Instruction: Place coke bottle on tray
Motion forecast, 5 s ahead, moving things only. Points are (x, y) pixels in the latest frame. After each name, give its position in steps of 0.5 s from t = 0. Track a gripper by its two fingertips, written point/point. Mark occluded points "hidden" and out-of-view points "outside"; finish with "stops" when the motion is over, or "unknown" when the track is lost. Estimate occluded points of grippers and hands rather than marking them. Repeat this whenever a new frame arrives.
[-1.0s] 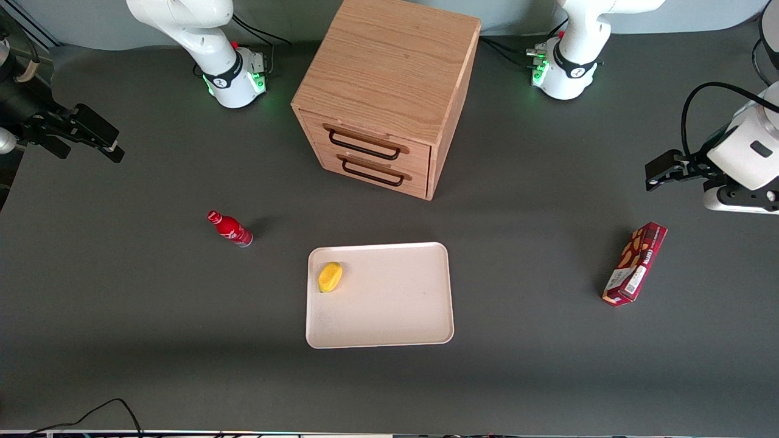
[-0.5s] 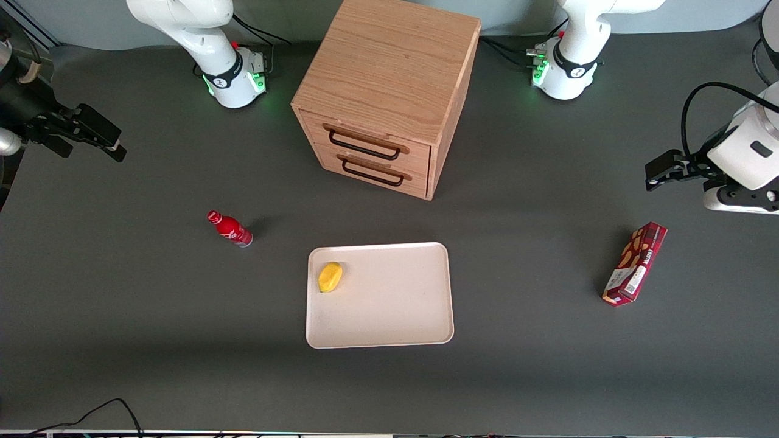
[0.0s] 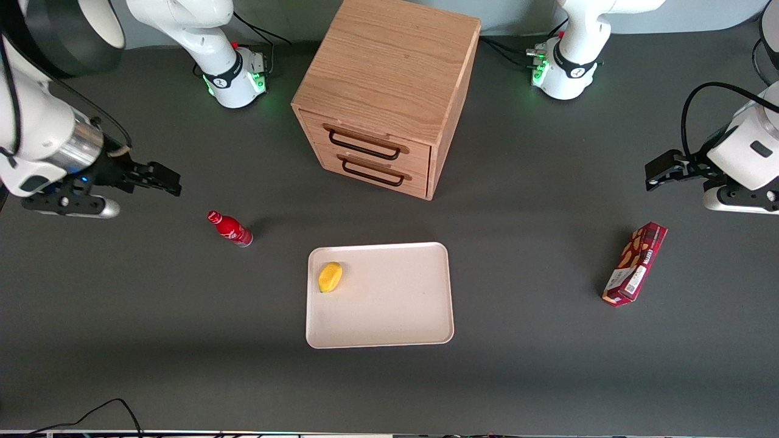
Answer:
red coke bottle: (231, 230) (231, 230) (231, 230) (231, 230) (220, 233) (232, 243) (258, 264) (300, 302) (321, 321) stops
gripper: (136, 189)/(179, 192) (184, 215)/(220, 218) (202, 222)/(235, 225) (215, 222)/(231, 223) (203, 225)/(215, 226) (164, 210)/(179, 210) (253, 261)/(267, 262) (286, 306)/(299, 308) (303, 314)/(315, 315) (290, 319)/(316, 324) (221, 301)/(261, 310)

